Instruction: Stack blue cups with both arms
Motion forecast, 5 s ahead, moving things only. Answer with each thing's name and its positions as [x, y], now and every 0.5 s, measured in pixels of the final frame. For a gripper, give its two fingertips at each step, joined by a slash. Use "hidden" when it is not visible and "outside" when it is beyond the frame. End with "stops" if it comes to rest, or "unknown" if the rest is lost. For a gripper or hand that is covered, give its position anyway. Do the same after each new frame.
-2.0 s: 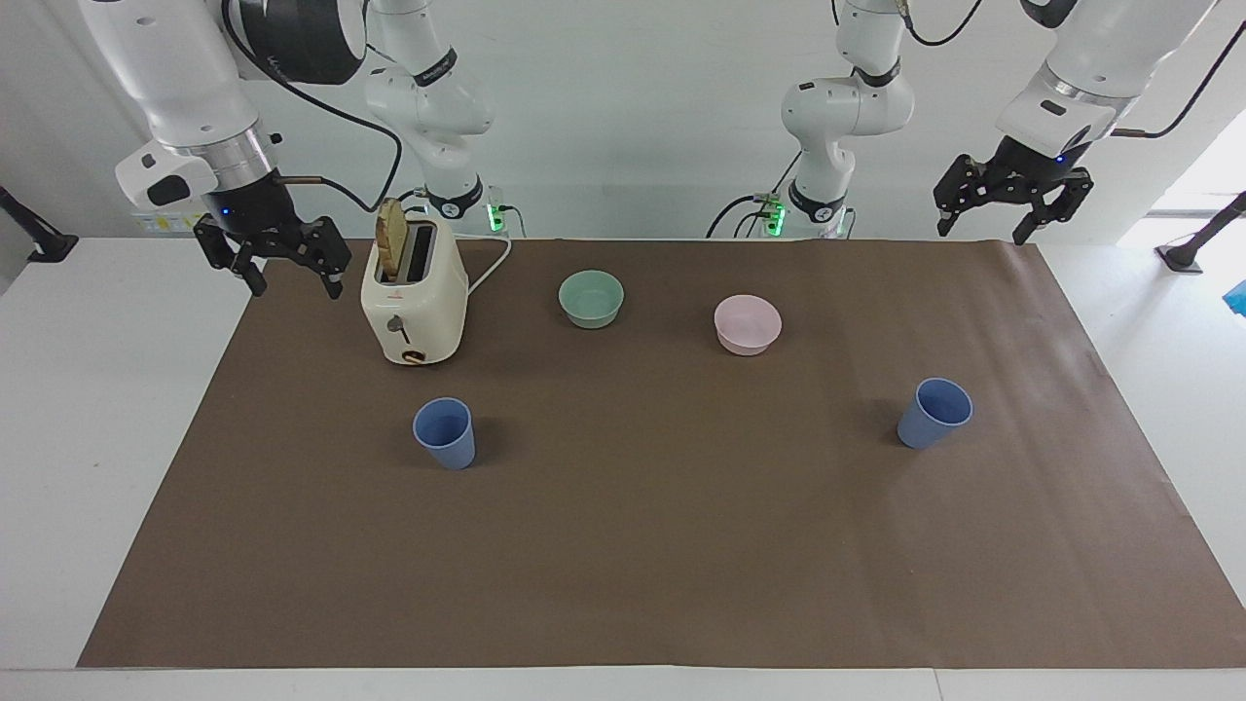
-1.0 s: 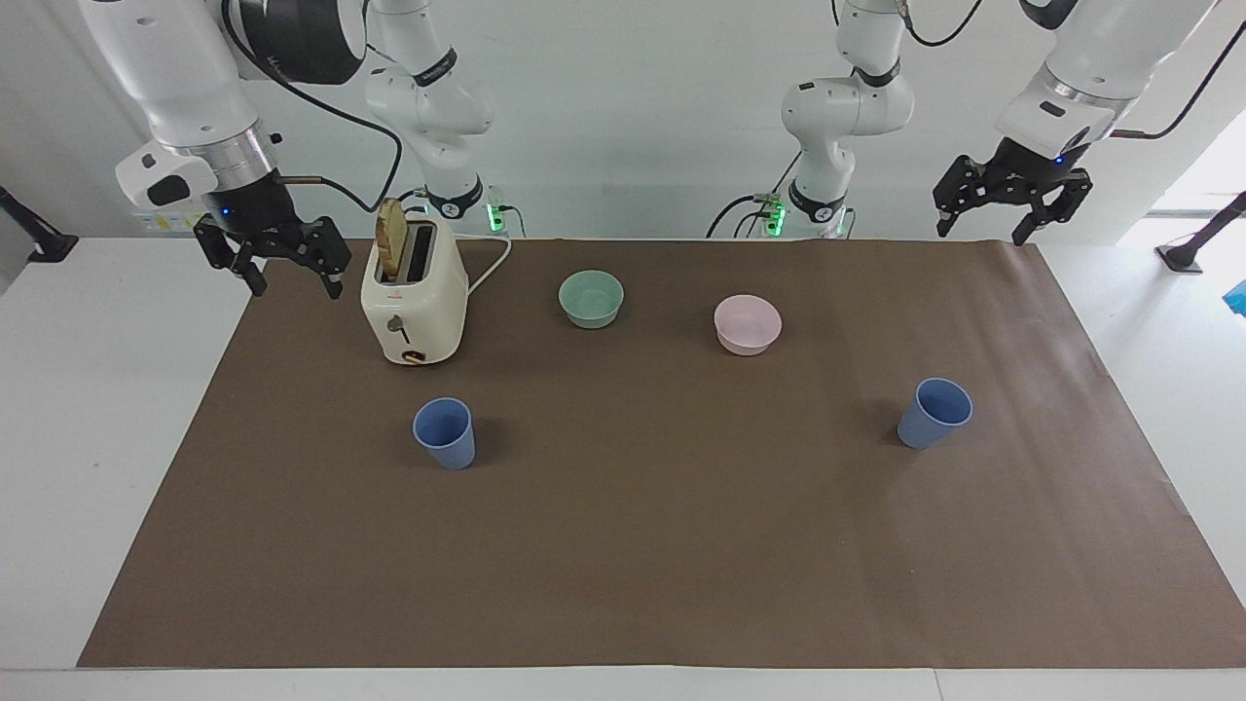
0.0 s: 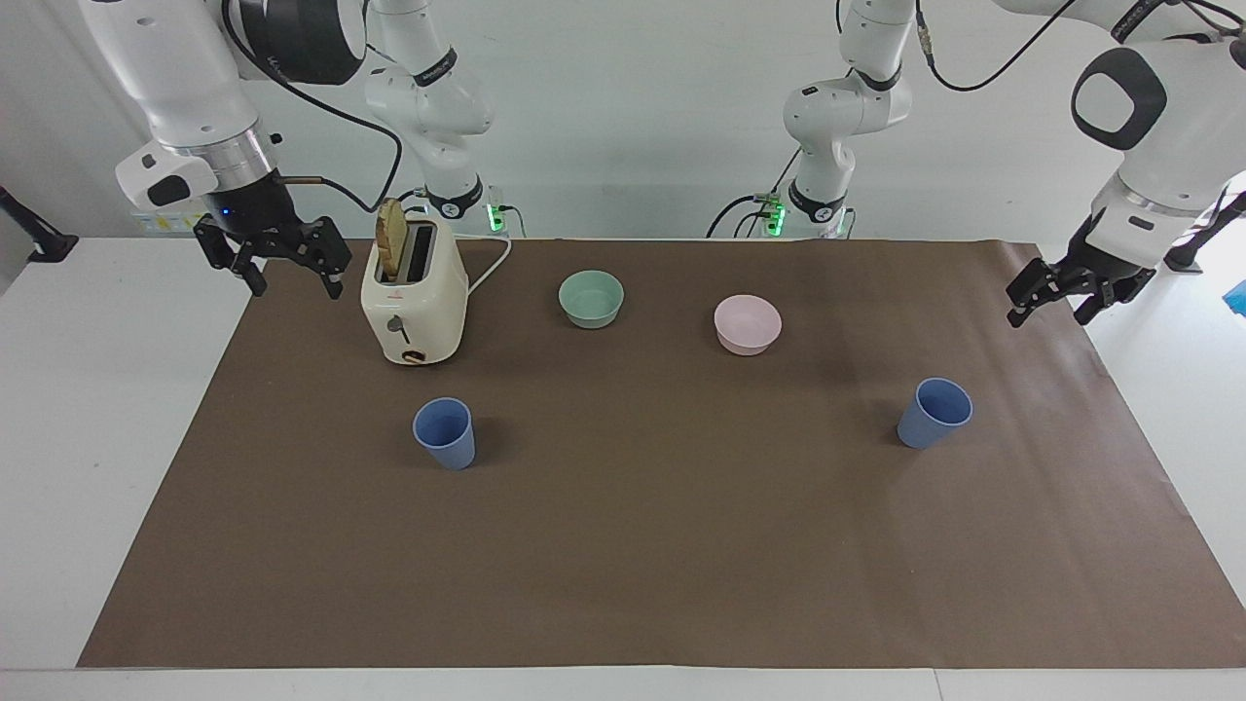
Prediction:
blue cup: [934, 413] [934, 413] [934, 413] [935, 412] [940, 410] [931, 385] [796, 374] [731, 396] [675, 419] stops
robot's left gripper: [1020, 322]/[1083, 319] [984, 382]/[1039, 378] [951, 399]/[1003, 395] [960, 404]/[976, 403] [975, 400]/[978, 399] [955, 359]/[958, 359] [820, 362]/[823, 361] [721, 398]/[724, 397] [698, 411]/[700, 411] [694, 414]/[697, 414] [695, 422]/[734, 417]

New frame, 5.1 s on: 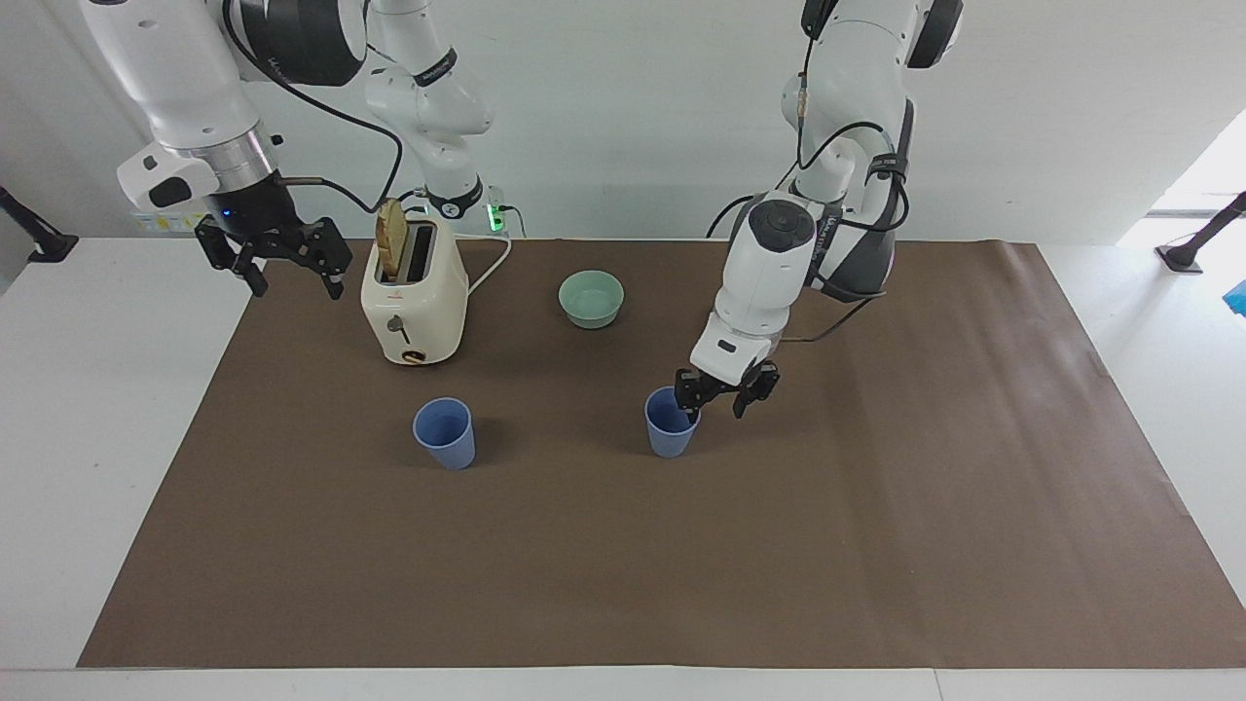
blue cup: [444, 432] [444, 432] [444, 432] [444, 432] [444, 432] [444, 432] [444, 432] [446, 428] [514, 398] [601, 359] [632, 345]
robot's left gripper: [702, 417]/[753, 411] [803, 352]/[868, 353] [883, 297]/[953, 299] [944, 246]/[1017, 251] [942, 242]/[1014, 249] [950, 241]/[1022, 247] stops
robot's right gripper: [263, 292]/[333, 294] [264, 294]/[334, 296] [305, 355]/[368, 355] [362, 405]/[420, 402] [374, 422]/[431, 419] [388, 434]/[436, 432] [411, 437]/[422, 436] [421, 433]/[424, 432] [511, 383]/[514, 383] [588, 346]/[592, 346] [634, 341]/[637, 341]

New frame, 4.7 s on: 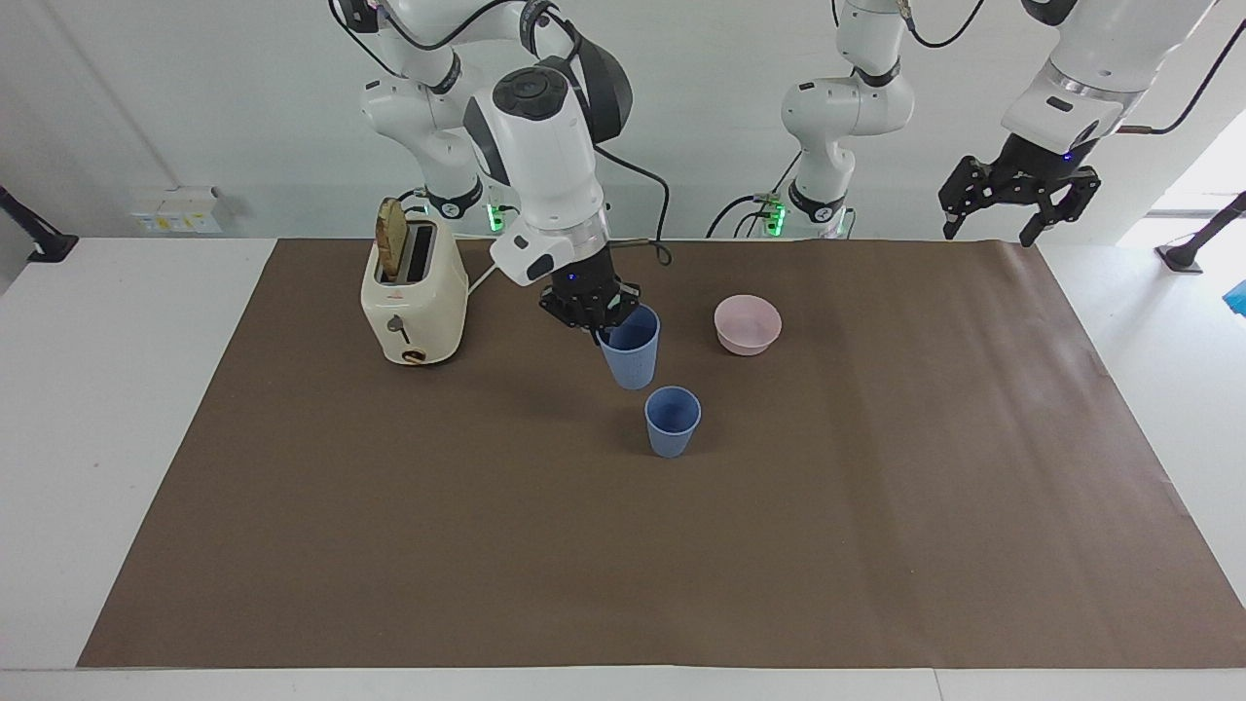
blue cup: [629, 347] [635, 345] [670, 366] [670, 376] [670, 384] [672, 389] [670, 395] [670, 409] stops
robot's right gripper: [606, 340]/[609, 340] [644, 350]/[648, 350] [642, 361]/[645, 361] [641, 374]/[644, 374] [642, 378]/[645, 378] [648, 387]/[651, 387] [641, 397]/[645, 397] [635, 398]/[652, 398] [617, 394]/[669, 394] [530, 396]/[593, 400] [402, 366]/[472, 365]

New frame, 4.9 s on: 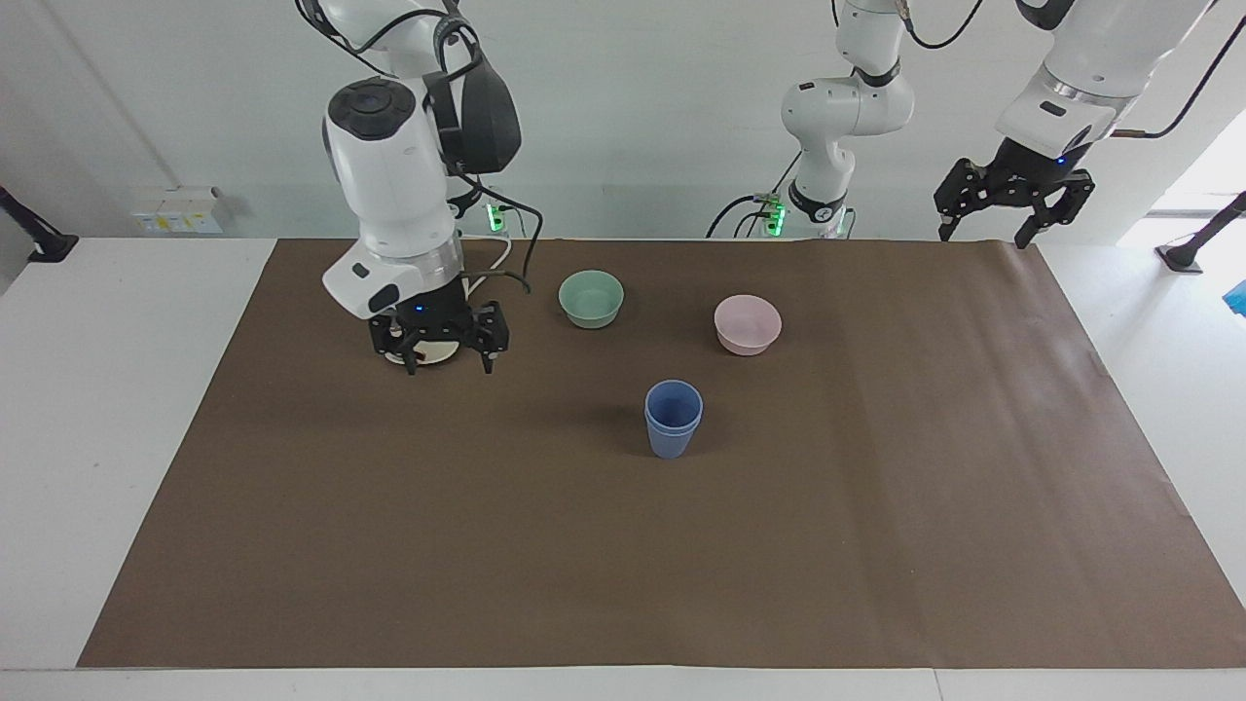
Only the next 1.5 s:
robot's right gripper: [420, 371]/[490, 370] [335, 338]/[408, 336] [297, 307]/[369, 306] [288, 283]/[361, 283]

